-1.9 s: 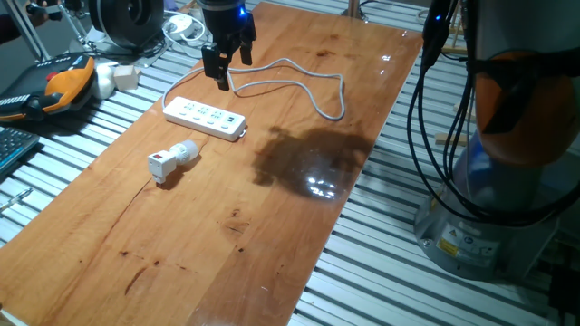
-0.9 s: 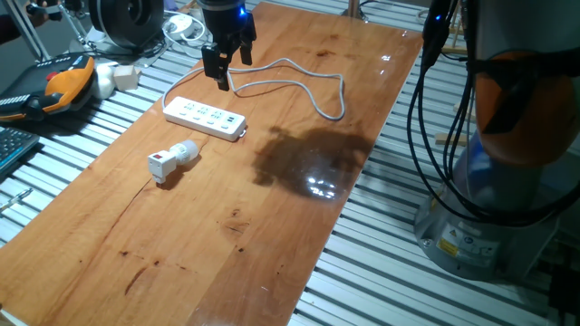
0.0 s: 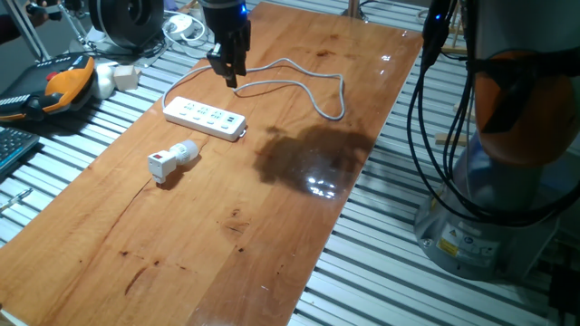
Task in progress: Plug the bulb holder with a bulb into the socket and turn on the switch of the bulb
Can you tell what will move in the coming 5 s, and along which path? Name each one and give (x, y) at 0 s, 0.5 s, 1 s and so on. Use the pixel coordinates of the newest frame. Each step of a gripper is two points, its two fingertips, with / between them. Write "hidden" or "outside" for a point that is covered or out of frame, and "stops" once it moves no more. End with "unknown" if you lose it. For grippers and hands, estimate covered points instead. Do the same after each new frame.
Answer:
gripper: (233, 84)/(240, 75) (236, 80)/(236, 79) (236, 80)/(236, 80) (234, 82)/(234, 82) (226, 93)/(226, 93) (219, 105)/(219, 105) (211, 112)/(211, 112) (204, 117)/(204, 117) (202, 122)/(202, 122) stops

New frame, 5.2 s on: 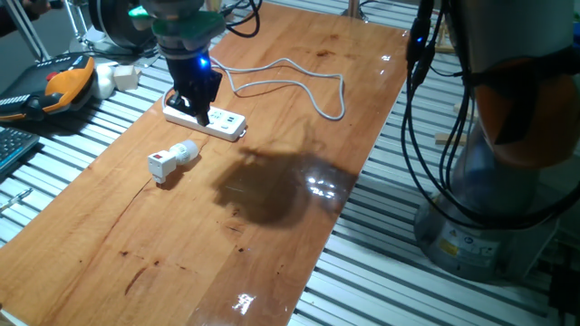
gripper: (203, 121)/(203, 121) (201, 123)/(201, 123) (190, 132)/(190, 132) (183, 139)/(183, 139) (178, 149)/(178, 149) (168, 152)/(168, 152) stops

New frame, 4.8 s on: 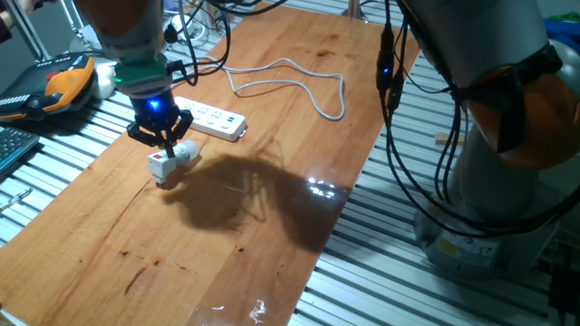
gripper: (169, 153)/(169, 153) (172, 152)/(172, 152) (171, 152)/(171, 152) (172, 151)/(172, 151) (171, 151)/(171, 151) (171, 152)/(171, 152) (161, 149)/(172, 153) (159, 147)/(169, 152) (153, 143)/(169, 152) stops

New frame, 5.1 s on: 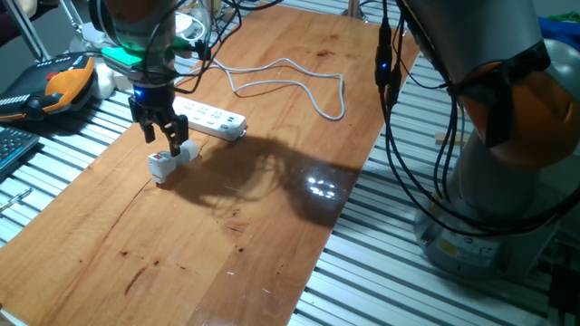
gripper: (151, 140)/(173, 152) (151, 145)/(173, 157) (151, 148)/(173, 159) (150, 150)/(173, 161) (150, 152)/(173, 164) (150, 155)/(172, 166) (149, 156)/(171, 167) (148, 158)/(170, 169) (148, 159)/(170, 169) (149, 162)/(169, 170) (152, 164)/(167, 169)

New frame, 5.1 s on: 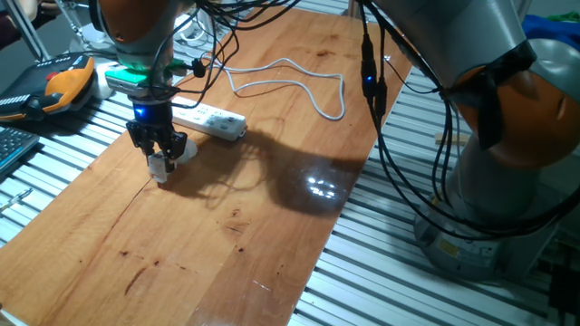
white bulb holder with bulb: (171, 158) (164, 154) (161, 145) (164, 138) (167, 132) (167, 133) (172, 126) (186, 110) (202, 105) (211, 94) (212, 92)
gripper: (152, 163)/(167, 169) (145, 159)/(161, 164) (144, 153)/(162, 157) (150, 141)/(167, 146) (150, 141)/(167, 146) (150, 141)/(167, 146) (151, 135)/(167, 141) (167, 119)/(183, 124) (188, 112)/(204, 117) (197, 97)/(212, 102) (195, 98)/(210, 104)

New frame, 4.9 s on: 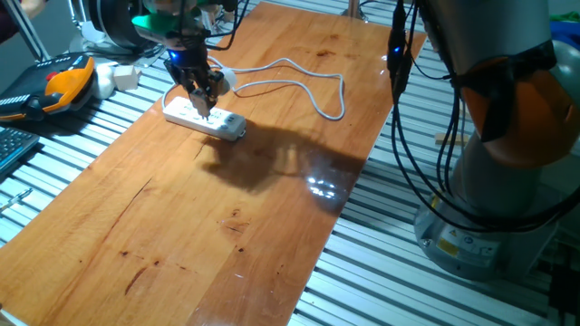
white bulb holder with bulb: (212, 92) (211, 92) (211, 92) (216, 85) (220, 80) (221, 83) (222, 86) stops
gripper: (195, 98)/(210, 104) (195, 99)/(210, 104) (195, 99)/(210, 104) (199, 94)/(214, 100) (204, 86)/(218, 92) (205, 88)/(219, 94) (206, 91)/(220, 97) (206, 93)/(220, 99) stops

